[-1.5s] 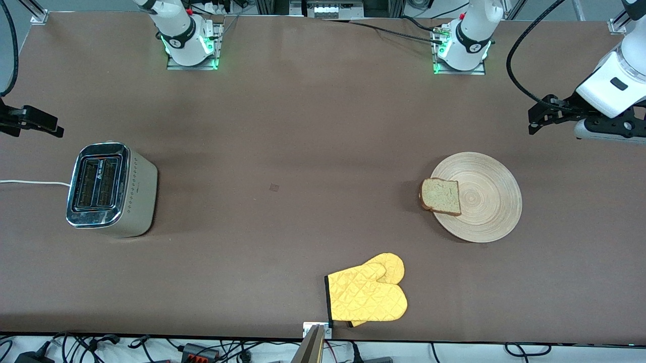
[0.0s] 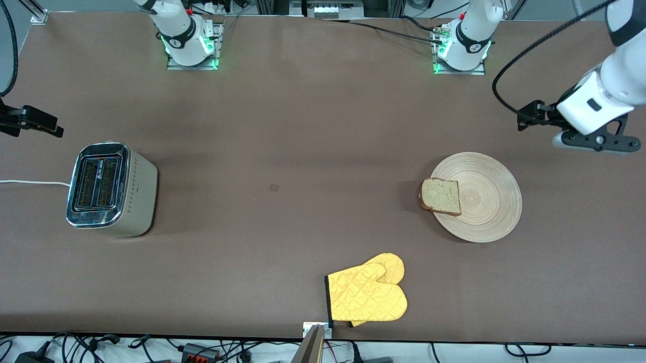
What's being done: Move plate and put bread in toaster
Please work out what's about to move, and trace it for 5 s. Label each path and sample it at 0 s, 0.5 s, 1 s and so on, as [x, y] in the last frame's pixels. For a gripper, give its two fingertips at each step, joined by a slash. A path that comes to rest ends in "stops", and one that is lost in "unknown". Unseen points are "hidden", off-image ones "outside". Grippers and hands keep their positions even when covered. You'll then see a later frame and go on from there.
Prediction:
round wooden plate: [475, 197] [475, 197] [475, 197] [475, 197] [475, 197] [475, 197] [475, 197] [467, 194] [425, 189] [355, 193] [302, 188]
slice of bread: [440, 197] [440, 197] [440, 197] [440, 197] [440, 197] [440, 197] [440, 196] [431, 191] [390, 181] [320, 188] [269, 187]
robot's left gripper: [521, 126]/[562, 131] [541, 142]/[574, 147] [557, 161]/[570, 166] [539, 176]/[541, 183] [523, 187]/[523, 195] [509, 191]/[508, 195] [506, 192]/[505, 193] [502, 192]/[502, 192] [467, 187]/[467, 187] [389, 193]/[390, 194] [334, 180]/[335, 181]

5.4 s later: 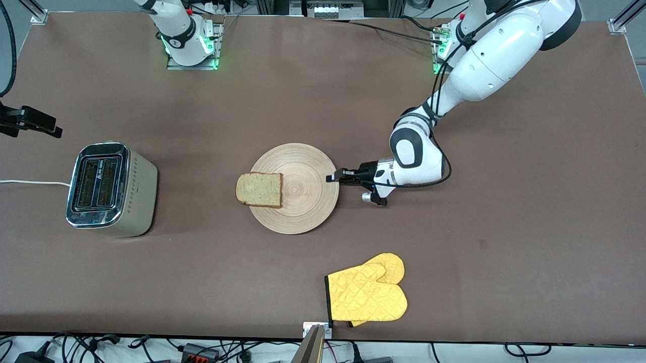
robot's left gripper: [325, 179]/[327, 180] [328, 185]/[338, 189] [373, 179]/[383, 194] [424, 172]/[437, 189] [451, 166]/[475, 181] [481, 150]/[520, 156] [541, 139]/[582, 136] [534, 130]/[574, 128] stops
robot's right gripper: [19, 133]/[59, 134] [19, 133]/[59, 134] [19, 133]/[59, 134] [19, 133]/[59, 134] [21, 132]/[60, 133] [63, 144]/[99, 142] [127, 162]/[155, 163] [165, 168]/[191, 170] [192, 168]/[213, 170] [209, 175]/[227, 172] [217, 182]/[235, 178]

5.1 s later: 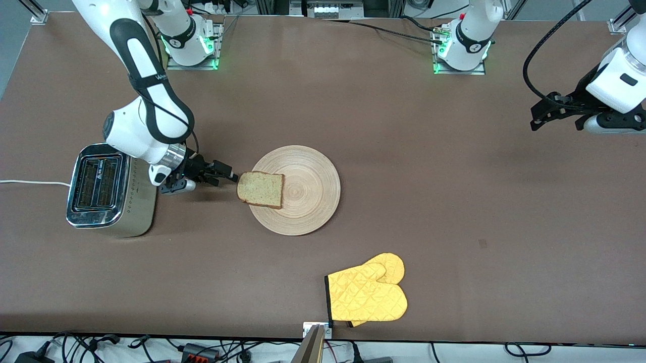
slice of bread: [260, 190] [260, 190] [260, 190] [260, 190] [260, 191] [258, 196] [249, 199] [224, 198] [200, 196] [155, 185] [107, 174]
robot's right gripper: [218, 183]/[236, 179] [228, 188]/[245, 183] [235, 187]/[251, 182] [239, 186]/[250, 183] [242, 187]/[248, 186] [242, 192]/[244, 192] [239, 196]/[240, 196] [219, 205]/[221, 204] [182, 195]/[184, 195] [141, 166]/[144, 165] [85, 165]/[89, 165]

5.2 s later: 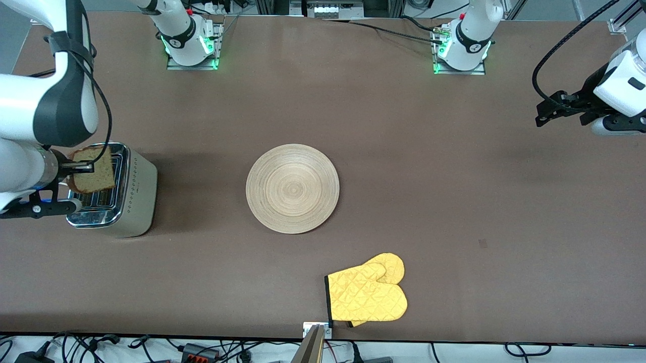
slice of bread: [92, 170] [92, 173] [92, 176] [91, 179] [90, 179] [89, 179] [88, 179] hidden [102, 190] stops
robot's right gripper: [74, 168]/[78, 168] [77, 174]/[81, 174] [70, 176]/[74, 176] [68, 179]/[72, 179] [65, 180]/[69, 180] [61, 180]/[64, 180] [70, 182]/[74, 182] [85, 188]/[88, 188] [88, 188]/[92, 188] [87, 194]/[91, 194] [87, 194]/[91, 194]

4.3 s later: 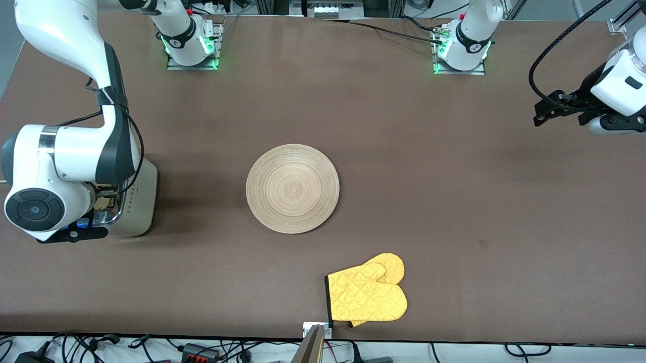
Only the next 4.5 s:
robot's right gripper: [89, 190]/[92, 190] [87, 194]/[90, 194] [85, 194]/[96, 194] [72, 189]/[111, 188] [56, 178]/[98, 179] [22, 177]/[63, 178] [30, 167]/[64, 166] outside/[39, 140] [13, 118]/[58, 121] [16, 127]/[59, 130]

